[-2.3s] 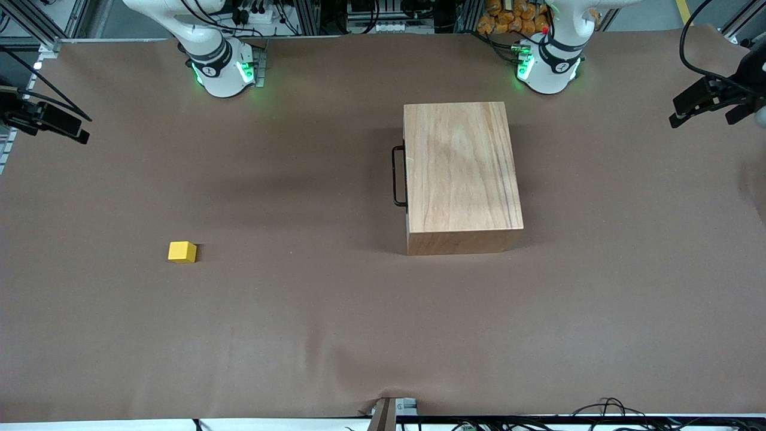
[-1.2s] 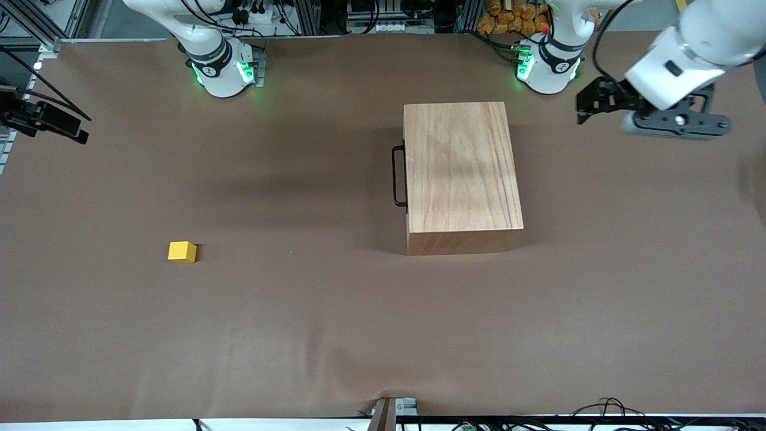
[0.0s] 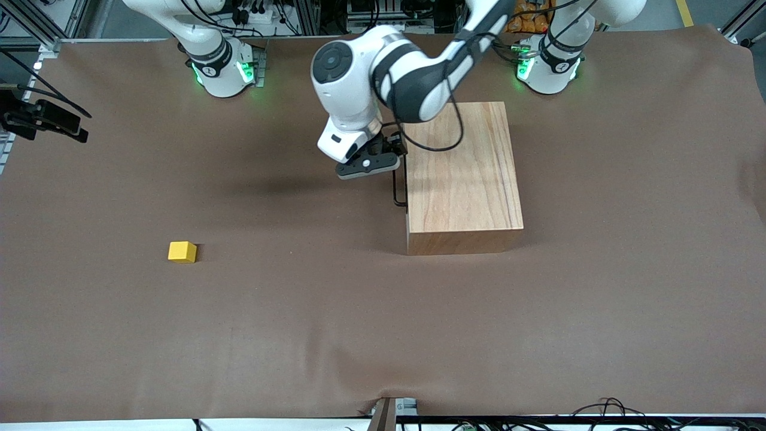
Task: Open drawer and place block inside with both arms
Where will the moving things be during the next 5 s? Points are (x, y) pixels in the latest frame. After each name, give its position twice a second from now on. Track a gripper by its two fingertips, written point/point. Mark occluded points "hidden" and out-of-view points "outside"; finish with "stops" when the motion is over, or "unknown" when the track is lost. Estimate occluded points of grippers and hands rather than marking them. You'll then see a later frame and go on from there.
wooden drawer with black handle: (455, 177) (455, 177) (453, 177) (449, 177) (442, 177) (432, 177) (420, 177) (408, 177) (399, 177) (391, 177) (391, 177)
robot's left gripper: (359, 167)/(395, 160) (365, 180)/(397, 172) (365, 180)/(396, 173) (361, 183)/(392, 176) (346, 186)/(378, 179) (337, 188)/(369, 181) (321, 187)/(354, 182) (314, 184)/(347, 180) (302, 180)/(336, 178) (285, 176)/(319, 177) (292, 173)/(330, 171)
robot's right gripper: (37, 135)/(85, 137) (37, 135)/(85, 137) (38, 135)/(85, 137) (38, 136)/(86, 137) (39, 135)/(86, 137) (39, 135)/(86, 137) (39, 135)/(87, 136) (39, 134)/(86, 136) (26, 133)/(73, 137) (43, 153)/(87, 157) (79, 189)/(117, 191)

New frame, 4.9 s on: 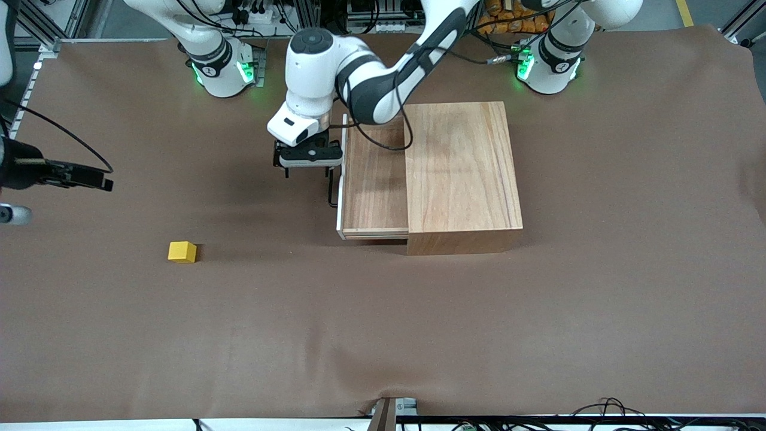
yellow block: (182, 251) (182, 251) (182, 251) (182, 251) (182, 251) (182, 251) (182, 251) (179, 251) (171, 245) (241, 219) (285, 210)
robot's left gripper: (287, 175)/(323, 173) (364, 175)/(407, 162) (456, 188)/(496, 164) (545, 183)/(589, 158) (618, 177)/(667, 155) (673, 152)/(722, 131) (704, 131)/(756, 113) (715, 122)/outside (732, 115)/outside (727, 115)/outside (706, 116)/(761, 112)
robot's right gripper: (71, 183)/(110, 186) (104, 222)/(139, 225) (140, 252)/(171, 255) (167, 262)/(198, 262) (167, 257)/(198, 257) (159, 256)/(190, 255) (166, 252)/(194, 251) (173, 251)/(191, 250) (154, 246)/(174, 242) (239, 214)/(260, 210) (333, 183)/(355, 179)

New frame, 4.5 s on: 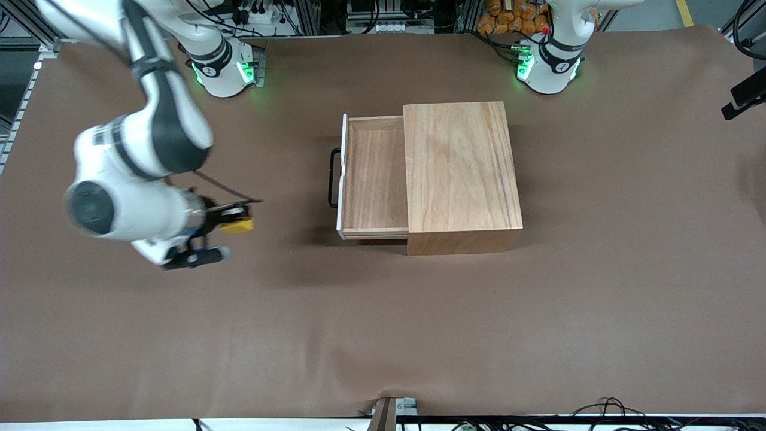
yellow block: (237, 220) (281, 211) (326, 201) (370, 191) (375, 198) stops
robot's left gripper: (727, 115)/outside (709, 116)/(765, 111) (677, 124)/(730, 120) (663, 123)/(716, 118) (661, 124)/(713, 116) (665, 125)/(717, 117) (666, 125)/(718, 118) (665, 126)/(717, 118) (666, 125)/(718, 117) (671, 125)/(723, 116) (678, 123)/(730, 115)
robot's right gripper: (227, 218)/(248, 214) (328, 184)/(350, 180) (352, 184)/(372, 182) (360, 183)/(381, 182) (361, 185)/(397, 182) (326, 202)/(364, 200) (208, 230)/(248, 226) (114, 209)/(158, 204) (79, 160)/(129, 156) (61, 151)/(111, 149) (57, 153)/(107, 151)

